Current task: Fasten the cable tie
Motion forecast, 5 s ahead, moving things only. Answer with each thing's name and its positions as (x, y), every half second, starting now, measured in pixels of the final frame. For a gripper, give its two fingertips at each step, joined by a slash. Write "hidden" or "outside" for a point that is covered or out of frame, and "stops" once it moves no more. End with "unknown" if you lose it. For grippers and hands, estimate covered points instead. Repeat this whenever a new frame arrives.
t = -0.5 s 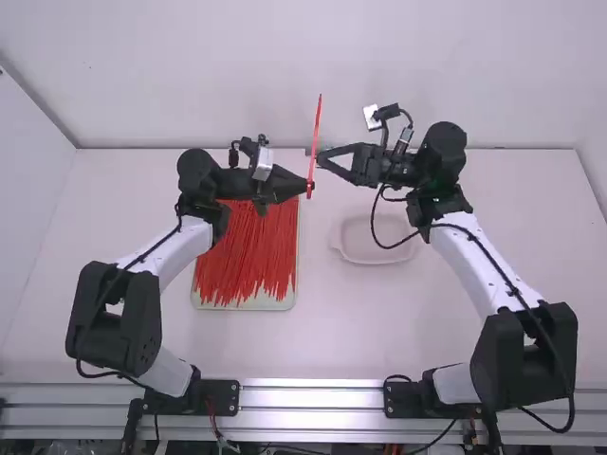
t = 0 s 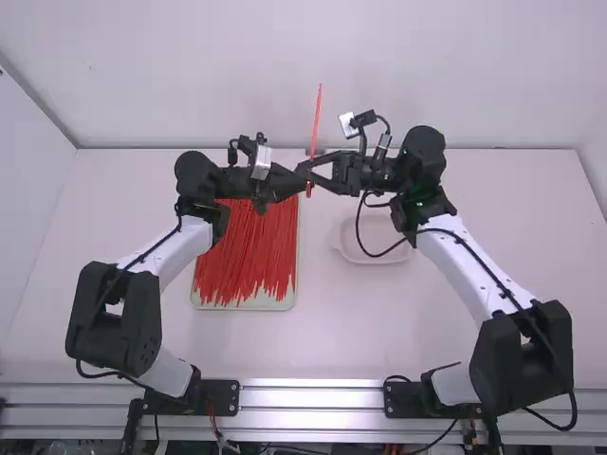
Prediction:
red looped cable tie: (314, 147) (322, 151) (331, 154) (342, 166) (358, 189) (374, 212) (376, 227) (366, 231) stops
robot's left gripper: (313, 183)/(313, 183) (312, 188)/(312, 188) (313, 162)/(312, 201) (310, 182)/(315, 205) (300, 190)/(314, 210) (292, 186)/(307, 205) (294, 188)/(307, 207) (276, 190)/(291, 199) (242, 184)/(270, 197) (223, 199)/(257, 204) (214, 192)/(248, 196)
robot's right gripper: (298, 171)/(298, 168) (297, 170)/(298, 169) (298, 172)/(298, 172) (337, 177)/(337, 177) (364, 197)/(364, 197) (381, 218)/(381, 218) (363, 227)/(370, 229) (352, 220)/(383, 226) (349, 214)/(383, 217) (365, 226)/(406, 228) (379, 220)/(418, 221)

